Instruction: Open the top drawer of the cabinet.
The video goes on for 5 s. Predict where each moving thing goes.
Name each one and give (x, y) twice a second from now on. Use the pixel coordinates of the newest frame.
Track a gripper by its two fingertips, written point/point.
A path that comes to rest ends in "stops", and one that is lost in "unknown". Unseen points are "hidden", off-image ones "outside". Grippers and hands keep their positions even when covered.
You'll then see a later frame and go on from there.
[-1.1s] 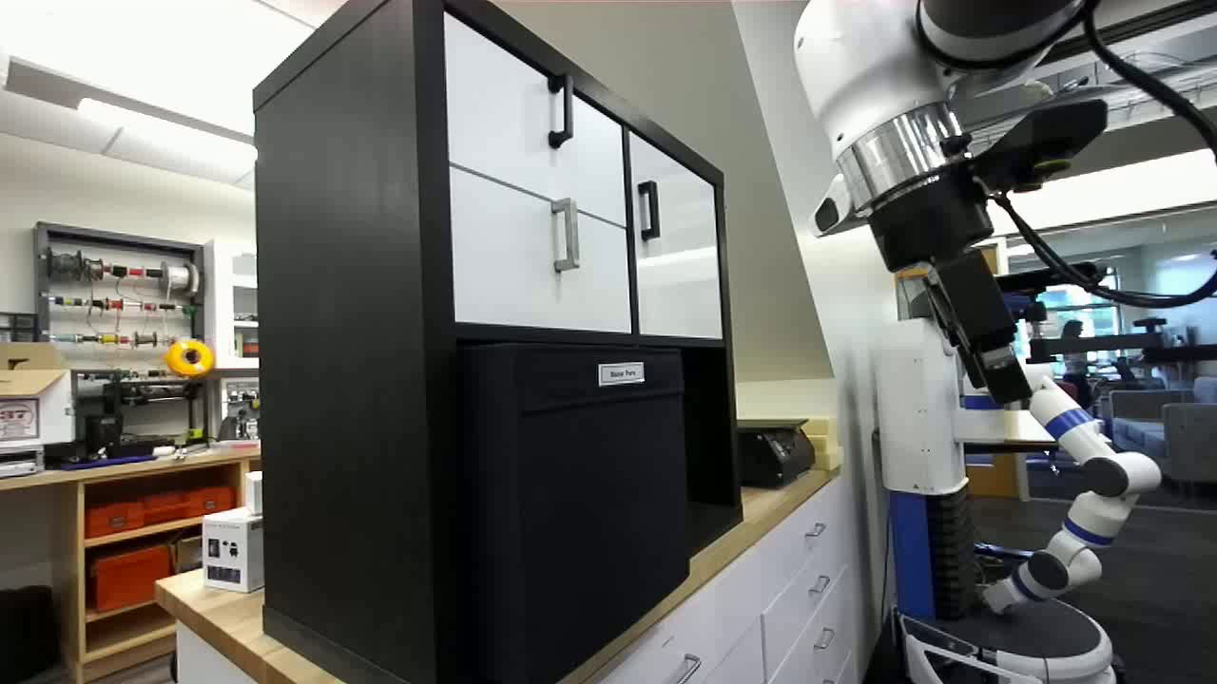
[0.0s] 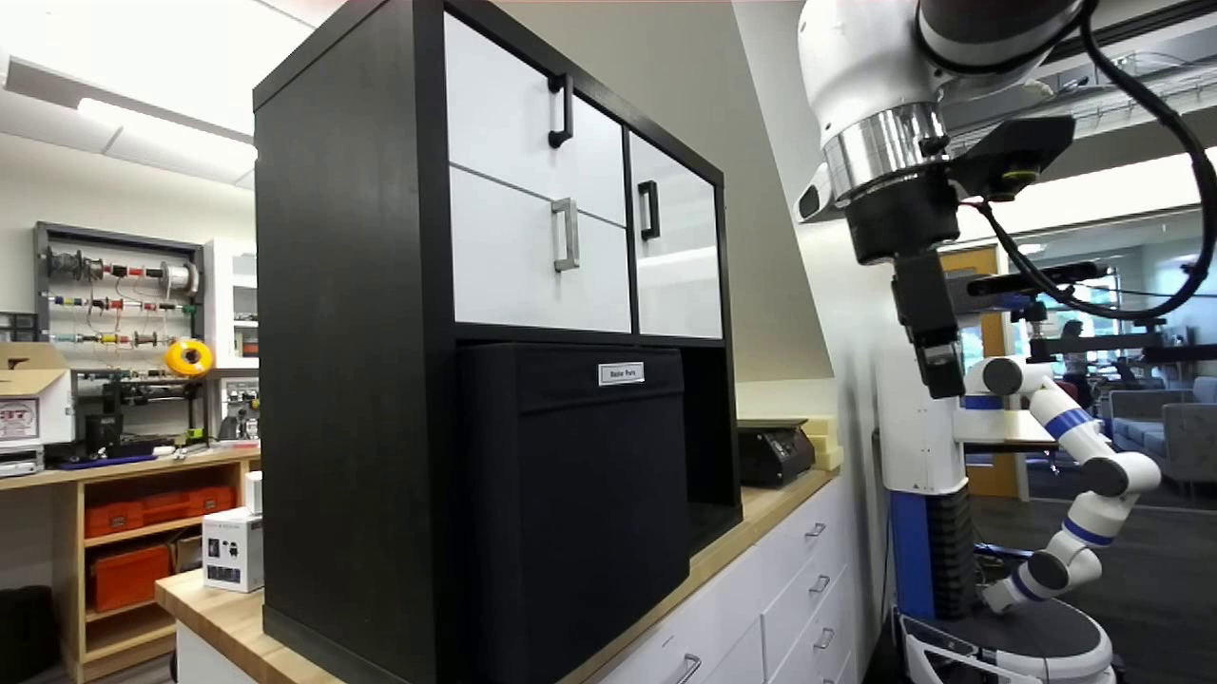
black two-finger gripper: (941, 395)/(951, 389) (863, 372)/(870, 365) (798, 331)/(820, 326) (765, 315)/(793, 312) (738, 303)/(769, 301) (713, 283)/(747, 283) (665, 247)/(706, 251) (610, 224)/(658, 236) (576, 223)/(622, 233) (566, 230)/(596, 238) (572, 233)/(583, 238)

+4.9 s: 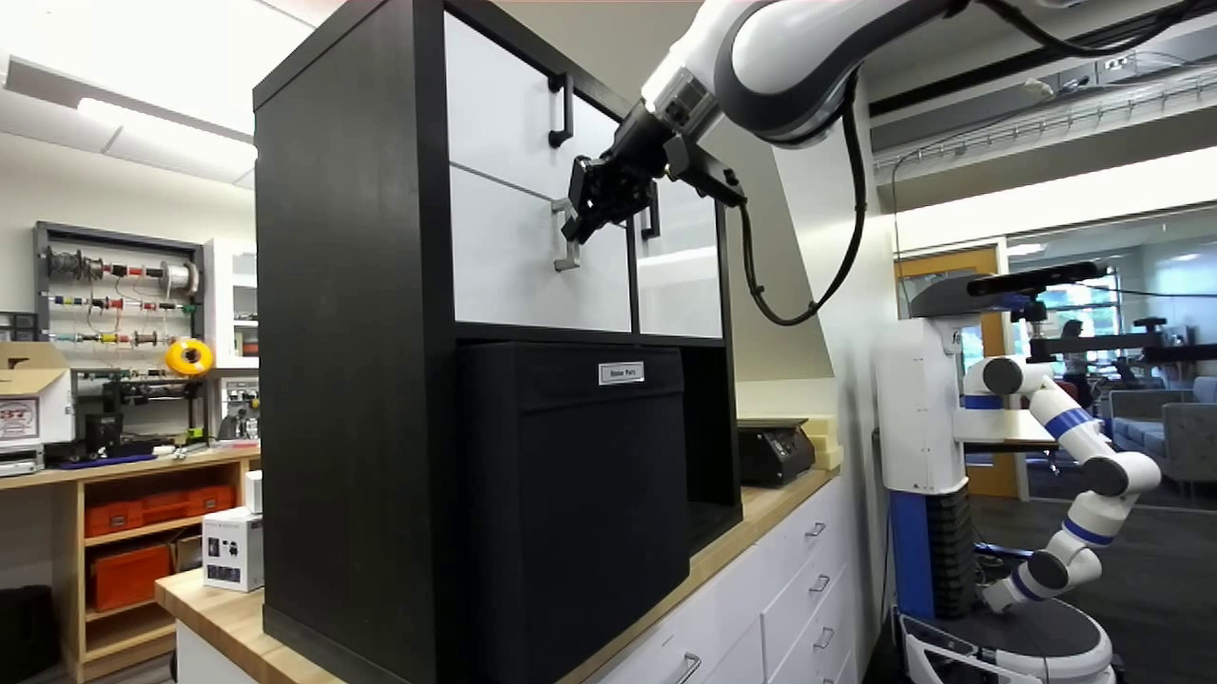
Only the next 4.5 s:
white drawer with silver handle: (546, 249) (553, 246) (559, 243) (571, 239) (599, 230) (625, 222) (637, 217) stops
black two-finger gripper: (569, 234)/(580, 239) (581, 230)/(592, 235) (593, 227)/(603, 231) (613, 221)/(622, 225) (662, 207)/(673, 213) (705, 197)/(714, 205) (724, 194)/(736, 201) (747, 235)/(776, 241) (782, 235)/(811, 247) (804, 224)/(829, 241)

